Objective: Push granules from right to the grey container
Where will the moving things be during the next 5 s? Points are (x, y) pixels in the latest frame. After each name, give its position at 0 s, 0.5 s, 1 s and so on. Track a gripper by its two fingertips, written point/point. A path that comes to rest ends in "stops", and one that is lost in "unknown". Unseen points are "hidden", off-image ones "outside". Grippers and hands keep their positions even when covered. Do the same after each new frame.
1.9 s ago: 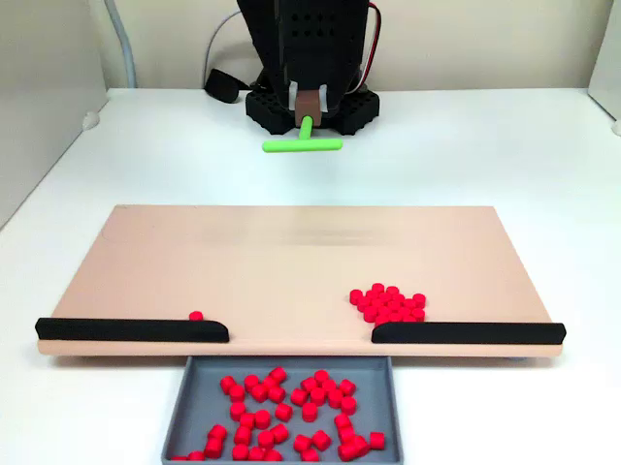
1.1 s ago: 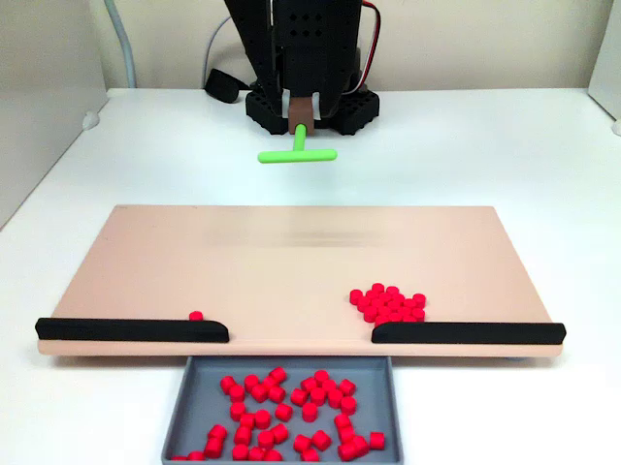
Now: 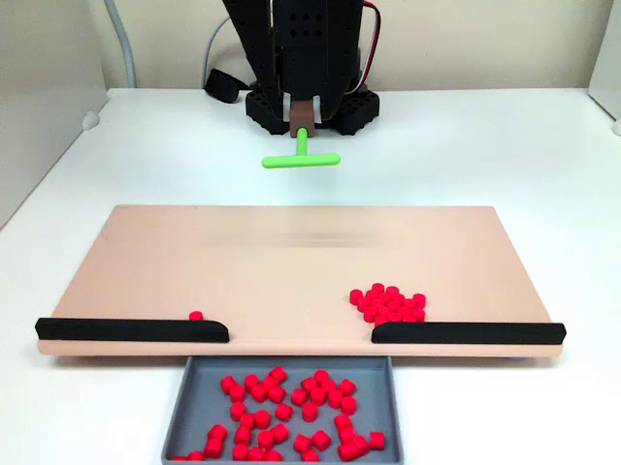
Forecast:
green T-shaped pusher with brown handle: (302, 139) (300, 148) (262, 152) (202, 158) (164, 182) (151, 217) (137, 251) (128, 274) (128, 285) (138, 288) (147, 288)
gripper: (286, 112)/(299, 112) (286, 117)/(298, 118) (267, 125)/(280, 125) (161, 134)/(172, 131) (85, 191)/(94, 185) (85, 233)/(94, 225) (83, 249)/(92, 242) (77, 276)/(87, 268) (74, 281)/(84, 273) (87, 287)/(95, 280) (94, 288)/(102, 281)

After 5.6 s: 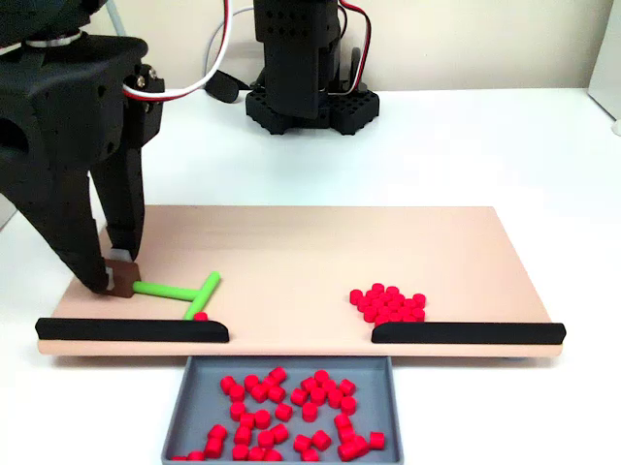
green T-shaped pusher with brown handle: (158, 289) (169, 292) (176, 293) (185, 294) (196, 295) (205, 297) (208, 299) (208, 302) (212, 308) (222, 316) (245, 299)
red cylindrical granule: (201, 320) (213, 322) (220, 323) (231, 324) (243, 326) (253, 328) (257, 330) (258, 330) (260, 331) (272, 344) (281, 376)
gripper: (107, 290)/(115, 281) (118, 292)/(125, 284) (125, 294)/(132, 285) (133, 295)/(139, 287) (145, 297)/(151, 289) (154, 298)/(160, 290) (158, 299)/(164, 291) (156, 300)/(163, 292) (159, 302)/(167, 294) (170, 305)/(180, 297) (186, 304)/(199, 297)

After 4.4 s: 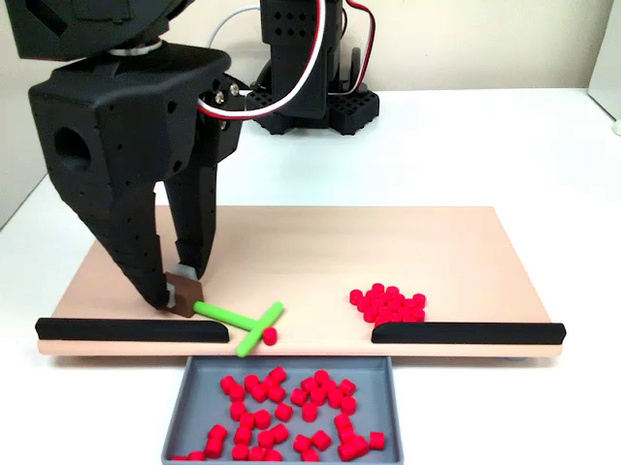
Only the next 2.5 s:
green T-shaped pusher with brown handle: (219, 314) (232, 324) (296, 202) (321, 120) (307, 121) (299, 122)
red cylindrical granule: (270, 336) (281, 376) stops
gripper: (168, 304)/(177, 297) (182, 306)/(194, 298) (249, 199)/(266, 196) (295, 96)/(308, 96) (286, 97)/(297, 97) (289, 94)/(301, 95)

